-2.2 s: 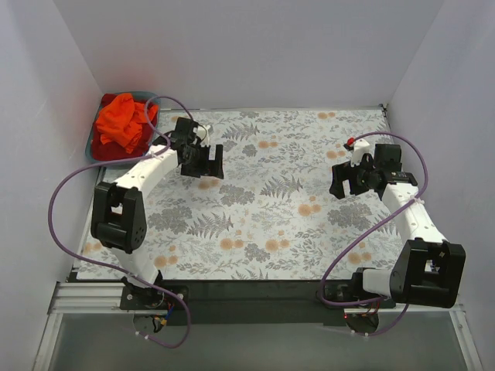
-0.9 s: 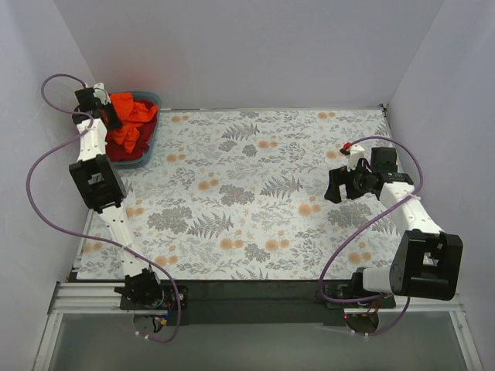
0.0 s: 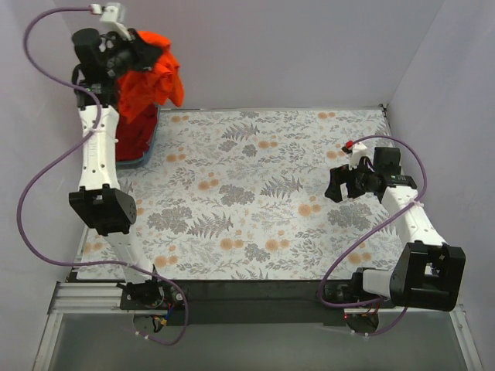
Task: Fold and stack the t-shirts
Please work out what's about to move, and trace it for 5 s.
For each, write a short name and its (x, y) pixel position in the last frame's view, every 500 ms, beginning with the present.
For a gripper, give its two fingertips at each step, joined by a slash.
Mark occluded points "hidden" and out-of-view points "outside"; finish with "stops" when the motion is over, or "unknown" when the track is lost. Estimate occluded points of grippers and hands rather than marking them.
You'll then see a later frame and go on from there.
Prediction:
orange t-shirt: (149, 76) (269, 184) (278, 204) (278, 204) (278, 204) (278, 204) (278, 204) (279, 199) (280, 188) (274, 196) (268, 204)
robot's left gripper: (164, 46)/(164, 45) (197, 128)/(202, 111) (216, 180)/(227, 173) (211, 175)/(226, 170) (206, 184)/(208, 184) (197, 186)/(210, 182) (199, 186)/(209, 182) (206, 174)/(206, 174) (197, 175)/(197, 175) (187, 174)/(194, 171) (193, 154)/(199, 149)
robot's right gripper: (326, 193)/(346, 185) (330, 192)/(350, 182) (333, 205)/(353, 195) (331, 212)/(349, 206) (332, 222)/(349, 216) (340, 176)/(358, 171) (339, 182)/(352, 178) (350, 168)/(350, 168) (360, 157)/(360, 157) (349, 162)/(349, 162) (254, 183)/(254, 183)

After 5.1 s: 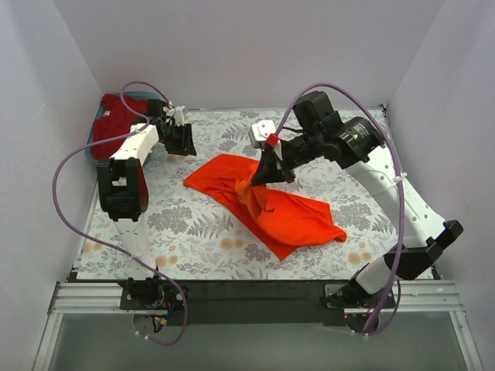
orange t-shirt: (267, 205) (256, 226) (256, 232) (256, 232) (257, 232) (261, 232) (258, 239) (256, 244) stops
robot's left gripper: (193, 155)/(199, 149) (197, 159)/(206, 152) (228, 170)/(238, 166) (234, 170)/(247, 167) (238, 173)/(243, 172) (238, 160)/(238, 160) (191, 193)/(191, 193) (174, 204)/(174, 204) stops
robot's right gripper: (250, 183)/(250, 183) (255, 203)/(252, 179) (312, 200)/(321, 189) (313, 206)/(322, 195) (309, 208)/(313, 202) (324, 194)/(324, 194) (332, 263)/(332, 263) (325, 233)/(327, 218) (318, 238)/(323, 235) (322, 242)/(329, 239) (315, 240)/(320, 238)

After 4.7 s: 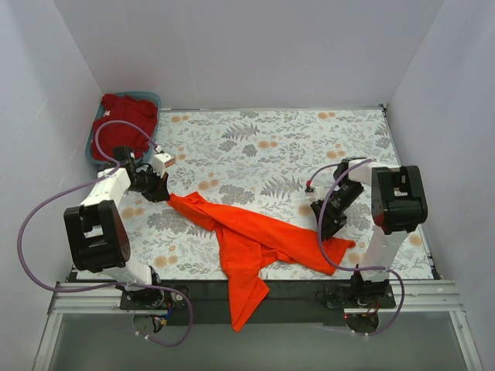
robot's left gripper: (174, 201)/(174, 201) (174, 199)/(174, 199) (171, 196)/(171, 196) (170, 205)/(170, 205) (170, 205)/(170, 205) (170, 205)/(170, 205) (170, 205)/(170, 205) (169, 204)/(169, 204) (165, 213)/(171, 214) (182, 196)/(197, 191) (192, 202)/(201, 201)
robot's right gripper: (319, 242)/(325, 240) (316, 226)/(316, 226) (332, 241)/(332, 241) (335, 234)/(337, 226) (317, 215)/(320, 211) (311, 215)/(315, 209) (310, 219)/(314, 213) (316, 215)/(316, 215) (319, 220)/(319, 220) (319, 221)/(319, 221) (319, 224)/(319, 224)

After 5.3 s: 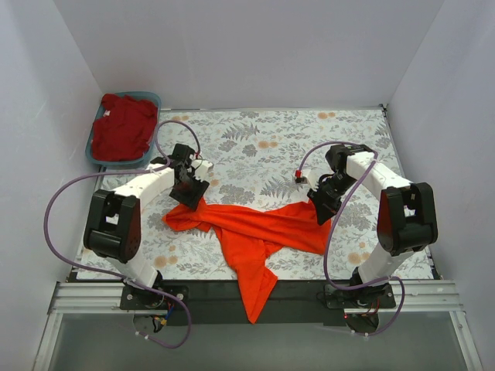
orange t-shirt: (256, 238) (255, 237) (254, 234) (252, 202) (253, 135) (255, 90) (265, 102) (264, 163) (262, 219) (265, 189) (267, 186)
robot's left gripper: (190, 209)/(201, 207) (191, 206)/(193, 205) (179, 189)/(179, 189) (167, 134)/(167, 134) (162, 66)/(162, 66) (148, 36)/(148, 36) (117, 51)/(117, 51) (92, 93)/(92, 93) (175, 149)/(175, 149) (194, 134)/(194, 134) (186, 116)/(198, 109)
robot's right gripper: (319, 224)/(319, 224) (319, 225)/(319, 225) (319, 220)/(319, 220) (330, 172)/(330, 172) (364, 92)/(364, 92) (402, 46)/(402, 46) (467, 27)/(467, 27) outside (360, 143)/(360, 143) (341, 132)/(341, 132) (343, 124)/(356, 111)

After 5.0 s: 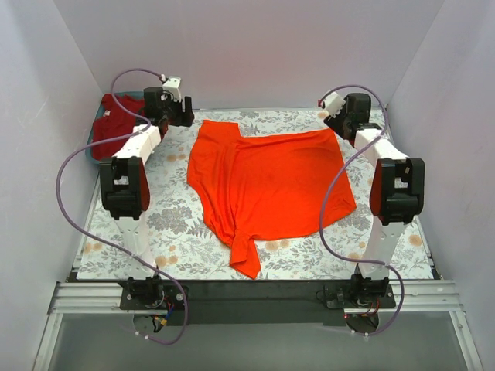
robot's left gripper: (185, 117)/(197, 110) (208, 203)/(215, 202) (206, 223)/(214, 222) (205, 221)/(211, 221) (183, 212)/(191, 214) (196, 208)/(205, 209) (197, 211)/(206, 212) (197, 210)/(206, 211) (197, 210)/(206, 211) (196, 218)/(205, 219) (207, 243)/(212, 247)
robot's right gripper: (344, 126)/(358, 112) (344, 184)/(349, 178) (339, 209)/(345, 203) (343, 208)/(347, 203) (347, 203)/(351, 198) (339, 194)/(347, 187) (339, 198)/(346, 193) (341, 199)/(347, 194) (345, 200)/(345, 200) (357, 227)/(367, 216) (323, 204)/(327, 199)

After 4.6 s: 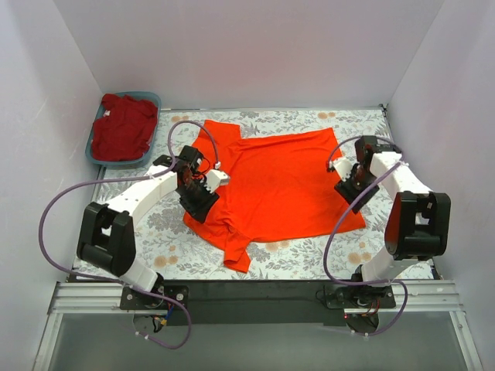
robot's left gripper: (200, 221)/(209, 223) (209, 247)/(213, 252) (213, 252)/(214, 254) (186, 250)/(186, 250) (189, 226)/(191, 230) (229, 239)/(231, 241) (222, 272)/(223, 273) (231, 253)/(231, 253) (212, 189)/(213, 189) (210, 173)/(211, 173) (212, 117)/(222, 113)
robot's right gripper: (354, 212)/(363, 203) (309, 214)/(312, 209) (313, 222)/(317, 219) (320, 219)/(325, 216) (324, 205)/(329, 200) (351, 208)/(355, 205) (354, 215)/(358, 212) (360, 222)/(364, 218) (350, 201)/(353, 198) (347, 192)/(351, 189) (352, 125)/(362, 120)

